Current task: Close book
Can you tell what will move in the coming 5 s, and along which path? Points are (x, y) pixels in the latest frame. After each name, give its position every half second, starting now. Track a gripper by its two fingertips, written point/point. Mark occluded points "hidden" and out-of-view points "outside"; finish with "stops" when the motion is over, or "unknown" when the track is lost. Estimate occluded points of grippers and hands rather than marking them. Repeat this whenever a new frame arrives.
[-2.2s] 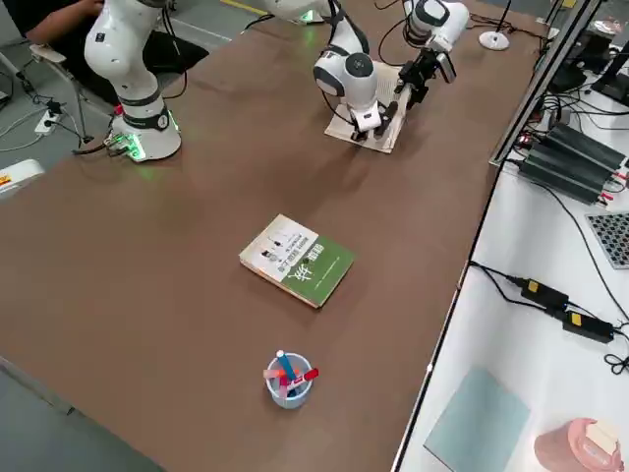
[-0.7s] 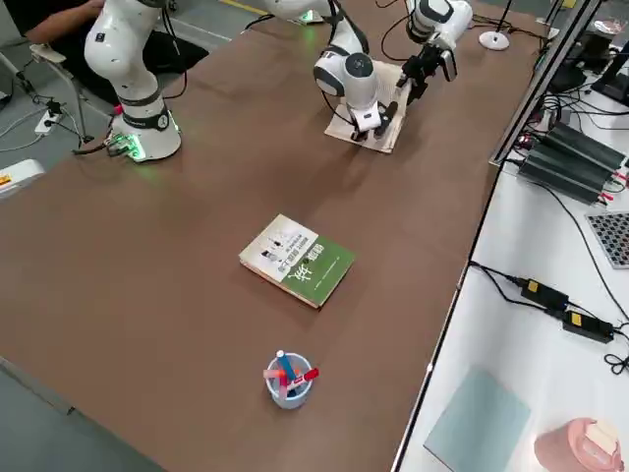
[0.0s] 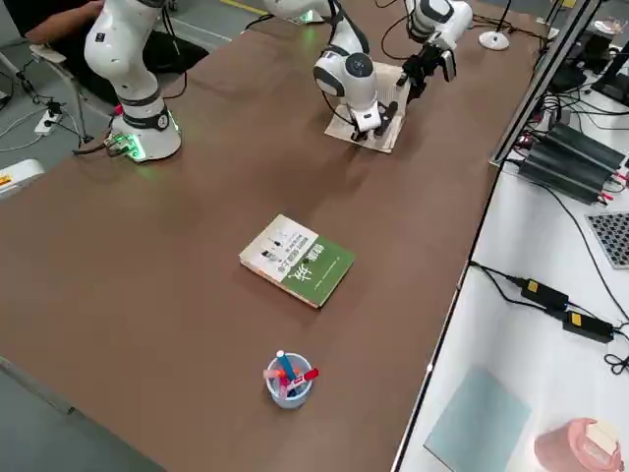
white paperback book: (371, 105) (370, 107) (370, 109) (368, 115) (367, 121) (366, 126) stops
robot's left gripper: (400, 86)/(405, 102) (400, 85)/(405, 101) (399, 82)/(402, 99) (400, 80)/(403, 97) (402, 76)/(405, 93) (406, 68)/(407, 86) (410, 62)/(410, 81) (412, 55)/(415, 72) (415, 47)/(419, 63) (422, 38)/(431, 49) (435, 20)/(447, 26)
robot's right gripper: (365, 139)/(365, 138) (365, 139)/(365, 138) (365, 139)/(365, 139) (365, 140)/(365, 140) (365, 141)/(365, 141) (365, 145)/(365, 145) (365, 145)/(365, 145) (368, 140)/(368, 139) (372, 135)/(372, 135) (372, 140)/(372, 140) (381, 150)/(381, 149)

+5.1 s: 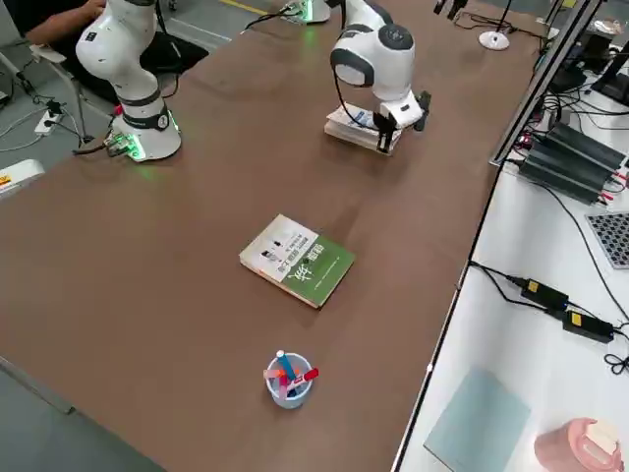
robot's left gripper: (436, 15)/(449, 21) outside outside outside outside outside outside outside outside outside outside
robot's right gripper: (384, 150)/(384, 150) (388, 162)/(389, 155) (388, 172)/(390, 154) (391, 176)/(393, 152) (391, 179)/(394, 154) (392, 162)/(394, 136) (389, 134)/(394, 108) (368, 79)/(379, 56) (341, 59)/(357, 36) (337, 63)/(353, 40) (338, 70)/(354, 47)

